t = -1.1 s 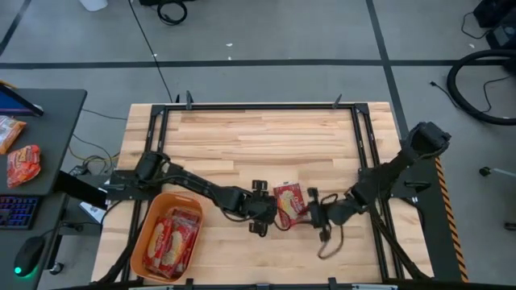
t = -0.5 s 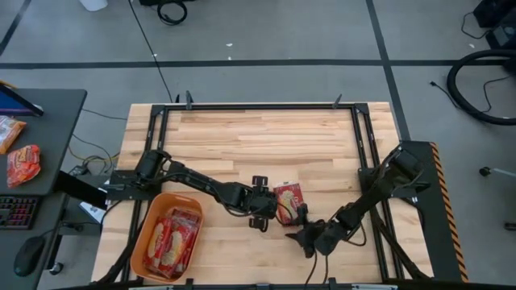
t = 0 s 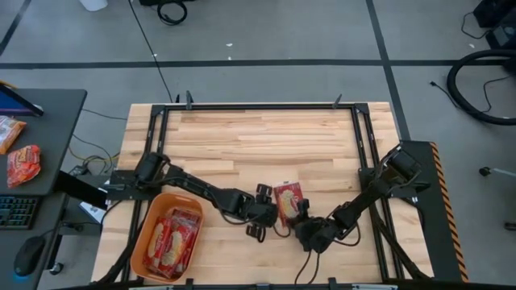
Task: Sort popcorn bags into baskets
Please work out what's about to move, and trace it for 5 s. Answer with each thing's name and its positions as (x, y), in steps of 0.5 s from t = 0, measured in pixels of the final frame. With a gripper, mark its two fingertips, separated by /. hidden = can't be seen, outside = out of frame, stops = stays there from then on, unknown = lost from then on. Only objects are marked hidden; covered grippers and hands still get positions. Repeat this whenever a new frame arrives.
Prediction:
red popcorn bag: (289, 204) (289, 209) (281, 212) (272, 214) (262, 220) (218, 238) (178, 245) (172, 245) (174, 245) stops
robot's left gripper: (272, 205)/(269, 216) (280, 211)/(277, 223) (282, 212)/(279, 224) (271, 217)/(271, 218) (253, 225)/(253, 226) (214, 262)/(214, 263) (172, 252)/(173, 252) (146, 237)/(148, 237) (152, 237)/(157, 238) (177, 214)/(184, 218) (185, 178)/(187, 180)
robot's right gripper: (287, 224)/(287, 220) (289, 227)/(289, 226) (285, 230)/(285, 229) (282, 228)/(281, 226) (291, 198)/(291, 192) (286, 192)/(286, 186) (284, 193)/(284, 187) (284, 194)/(283, 188) (284, 194)/(283, 188) (284, 198)/(282, 191) (285, 197)/(284, 192)

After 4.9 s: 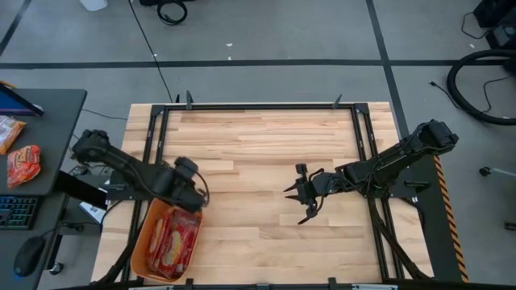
robot's left gripper: (187, 181)/(191, 184) (195, 168)/(196, 169) (205, 170)/(205, 170) (212, 162)/(212, 162) (214, 162)/(214, 162) (213, 155)/(214, 156) (211, 151)/(211, 152) (208, 160)/(208, 160) (206, 168)/(206, 168) (204, 185)/(204, 185) (204, 184)/(204, 186)
robot's right gripper: (285, 197)/(284, 191) (284, 195)/(283, 191) (284, 191)/(283, 187) (285, 181)/(284, 179) (296, 163)/(296, 162) (309, 152)/(309, 152) (314, 147)/(314, 147) (319, 145)/(319, 144) (320, 149)/(320, 149) stops

